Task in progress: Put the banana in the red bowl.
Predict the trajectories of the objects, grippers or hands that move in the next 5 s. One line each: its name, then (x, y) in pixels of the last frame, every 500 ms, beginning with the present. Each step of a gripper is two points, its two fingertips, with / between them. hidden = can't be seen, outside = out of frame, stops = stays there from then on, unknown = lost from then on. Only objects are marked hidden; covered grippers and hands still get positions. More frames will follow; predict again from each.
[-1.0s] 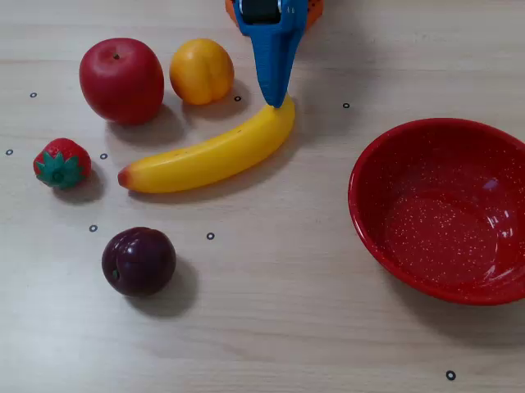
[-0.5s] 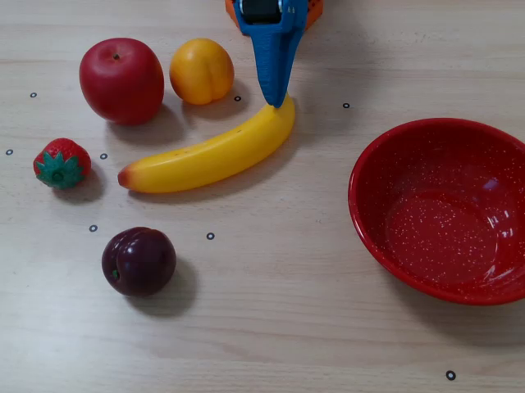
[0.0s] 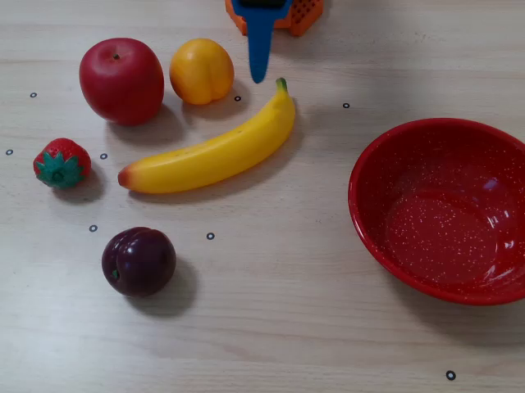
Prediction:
yellow banana: (218, 153) (218, 153) (218, 153) (218, 153) (223, 152) (218, 115) (300, 111) (404, 118) (445, 163) (452, 205) (448, 209)
blue gripper: (257, 79)/(258, 82) (225, 56)/(228, 62) (208, 101)/(242, 148) (209, 135)/(247, 195) (220, 147)/(243, 190) (215, 112)/(233, 155) (297, 103)/(322, 150) (401, 104)/(436, 154) (436, 143)/(488, 195) (436, 170)/(523, 227) (409, 102)/(414, 105)

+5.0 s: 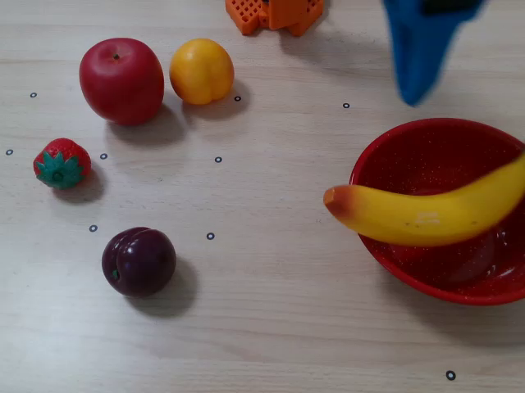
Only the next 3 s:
blue gripper: (409, 102)/(414, 105) (301, 56)/(304, 57) (286, 62)/(289, 65) (273, 89)/(279, 91) (263, 105)/(271, 107) stops

